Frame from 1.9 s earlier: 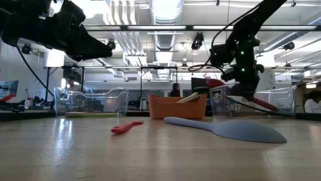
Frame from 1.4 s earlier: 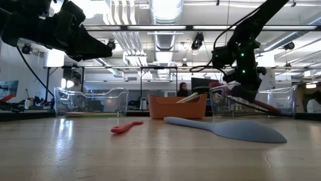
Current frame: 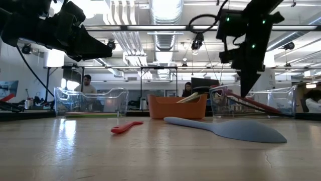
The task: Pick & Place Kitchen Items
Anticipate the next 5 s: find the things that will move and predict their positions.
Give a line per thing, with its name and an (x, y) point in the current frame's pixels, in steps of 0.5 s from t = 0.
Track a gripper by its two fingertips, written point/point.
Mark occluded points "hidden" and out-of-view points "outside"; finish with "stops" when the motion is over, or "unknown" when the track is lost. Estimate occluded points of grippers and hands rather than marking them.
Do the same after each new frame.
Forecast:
clear plastic bin: (253, 103) (250, 103) (247, 103) stops
orange plastic bin: (177, 107) (177, 107) (177, 107) (177, 107) (172, 107) (164, 107) stops
robot's left gripper: (112, 55)/(112, 51) (112, 55)/(112, 51) (112, 55)/(112, 51) (112, 55)/(112, 52) (112, 55)/(112, 52) (111, 57)/(112, 54) (111, 57)/(112, 54) (113, 54)/(113, 50) (101, 61)/(99, 57) (119, 56)/(122, 50) (127, 83)/(140, 81)
robot's right gripper: (243, 96)/(243, 96) (237, 100)/(237, 100) (240, 103)/(240, 103) (224, 97)/(224, 97) (209, 105)/(209, 105) (194, 101)/(194, 101) (200, 84)/(200, 84) (213, 56)/(213, 56) (229, 64)/(229, 64) (223, 61)/(223, 61) (222, 61)/(222, 61)

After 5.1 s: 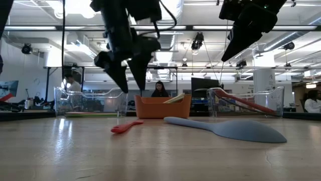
small red spatula: (125, 127) (125, 127) (125, 127) (118, 126) (113, 122) (112, 118) (114, 113) (107, 95) (103, 80) (100, 65) (96, 69)
robot's left gripper: (126, 90)/(142, 87) (124, 104)/(138, 105) (126, 118)/(141, 119) (126, 124)/(141, 126) (131, 124)/(138, 125) (137, 125)/(138, 125) (142, 117)/(143, 117) (133, 97)/(133, 97) (125, 59)/(126, 58) (122, 55)/(122, 55) (112, 69)/(112, 69)

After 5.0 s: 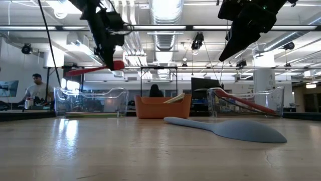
small red spatula: (96, 69) (94, 90) (95, 101) (95, 106) (95, 109) (94, 110) stops
robot's left gripper: (112, 69)/(112, 69) (109, 91)/(109, 91) (109, 104)/(109, 104) (110, 111)/(110, 111) (110, 111)/(111, 111) (104, 105)/(107, 106) (96, 92)/(98, 93) (98, 57)/(100, 55) (92, 34)/(92, 28) (67, 39)/(59, 33) (30, 73)/(14, 70)

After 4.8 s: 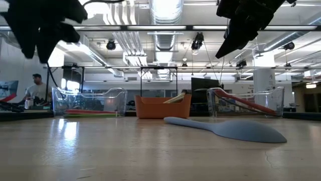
robot's left gripper: (45, 60)/(32, 55) (22, 85)/(2, 82) outside outside outside (11, 118)/outside (29, 114)/outside (17, 121)/outside (10, 112)/outside (0, 143)/outside (3, 156)/outside

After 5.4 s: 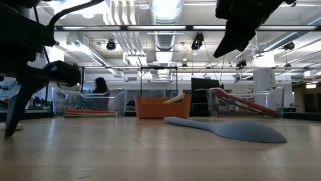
slotted wooden spoon: (5, 129) (18, 143) (64, 105) (110, 67) (128, 50) (141, 42) (156, 43) (163, 44) (168, 47) (178, 48) (204, 43)
robot's left gripper: (2, 154)/outside outside (64, 117)/(54, 120) (110, 75)/(108, 76) (138, 38)/(140, 37) (142, 34)/(145, 33) (159, 36)/(162, 35) (167, 31)/(170, 30) (167, 31)/(170, 31) (168, 31)/(170, 30) (161, 42)/(170, 38)
robot's right gripper: (215, 57)/(215, 57) (215, 57)/(215, 57) (214, 56)/(214, 56) (217, 58)/(217, 58) (194, 33)/(194, 33) (191, 10)/(192, 13) (180, 6)/(186, 15) (169, 9)/(176, 18) (173, 16)/(173, 16) (176, 18)/(176, 18) (199, 15)/(200, 15)

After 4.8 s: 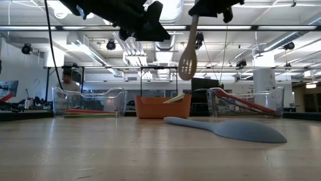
slotted wooden spoon: (191, 46) (223, 39) (225, 52) (227, 64) (230, 77) (234, 87) (236, 94) (240, 98) (242, 100) stops
robot's left gripper: (163, 38)/(169, 37) (156, 51)/(167, 48) (153, 60)/(163, 56) (149, 66)/(159, 64) (148, 68)/(157, 66) (146, 70)/(155, 69) stops
robot's right gripper: (188, 15)/(189, 15) (211, 18)/(211, 18) (209, 39)/(209, 39) (209, 59)/(209, 59) (212, 72)/(213, 72) (216, 85)/(216, 85) (215, 90)/(215, 90) (220, 96)/(220, 96) (219, 92)/(221, 91) (216, 72)/(219, 71) (215, 46)/(217, 47)

